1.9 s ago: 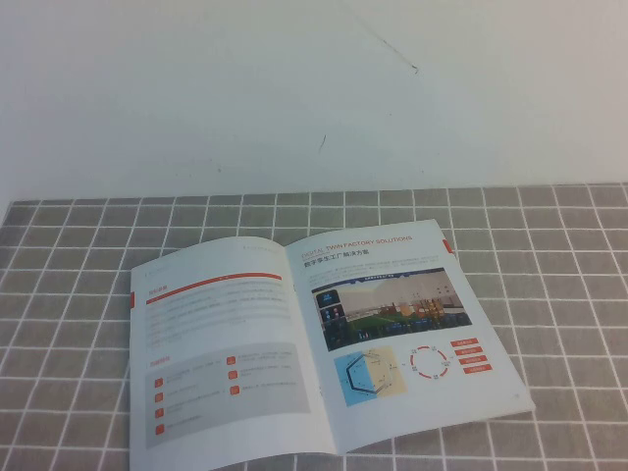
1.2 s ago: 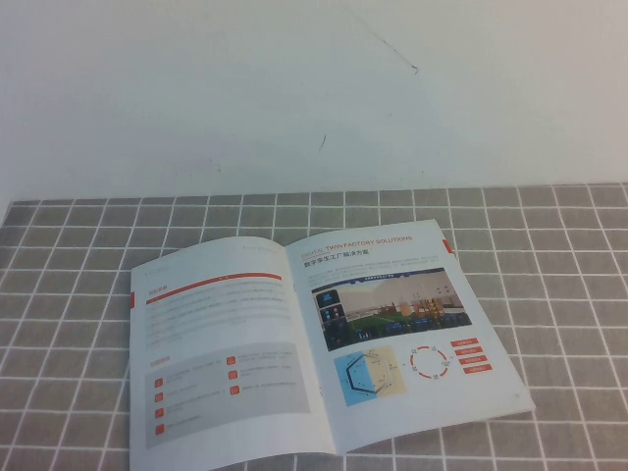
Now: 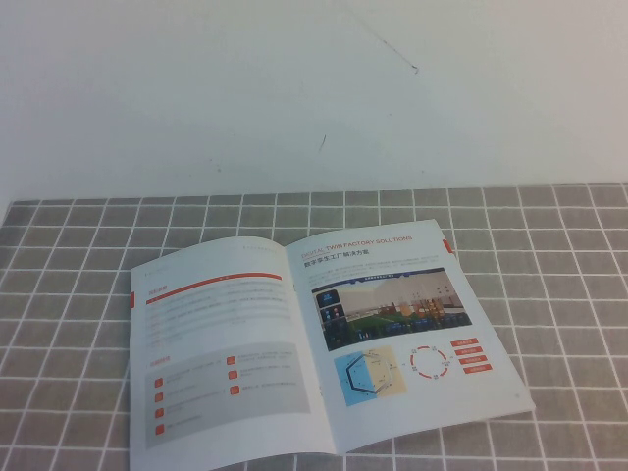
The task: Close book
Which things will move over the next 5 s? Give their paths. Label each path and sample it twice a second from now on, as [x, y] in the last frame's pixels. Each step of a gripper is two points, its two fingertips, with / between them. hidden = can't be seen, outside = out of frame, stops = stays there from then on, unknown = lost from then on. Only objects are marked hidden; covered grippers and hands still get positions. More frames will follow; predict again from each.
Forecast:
white printed booklet: [317, 345] [317, 345] [317, 345] [317, 345] [317, 345] [317, 345] [315, 345] [315, 344] [319, 343] [350, 333] [384, 327]
left gripper: outside outside outside outside [104, 369]/[105, 391] [139, 367]/[140, 384] [150, 365]/[150, 380] [149, 359]/[149, 372] [168, 360]/[170, 374] [243, 356]/[245, 371] [319, 292]/[319, 307]
right gripper: outside outside outside outside [571, 255]/[577, 271] [511, 325]/[522, 343] [492, 356]/[504, 371] stops

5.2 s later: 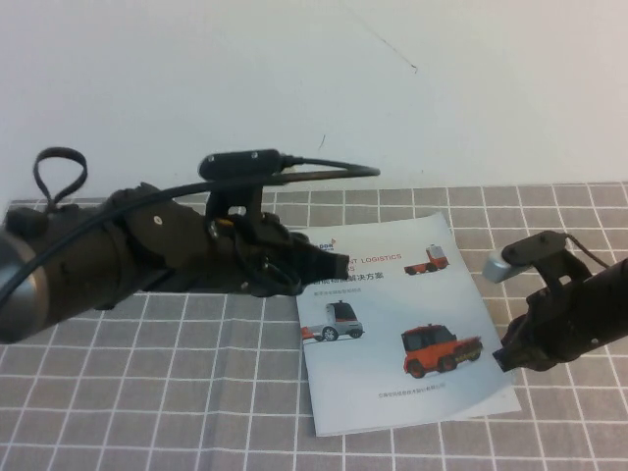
left gripper: [347, 260]/[346, 276] [204, 188]/[226, 240] [38, 257]/[34, 283] outside [3, 379]/[7, 393] [3, 379]/[7, 393] outside outside outside outside outside
right gripper: [495, 354]/[504, 370] [618, 243]/[626, 267] outside outside outside outside outside outside outside outside outside

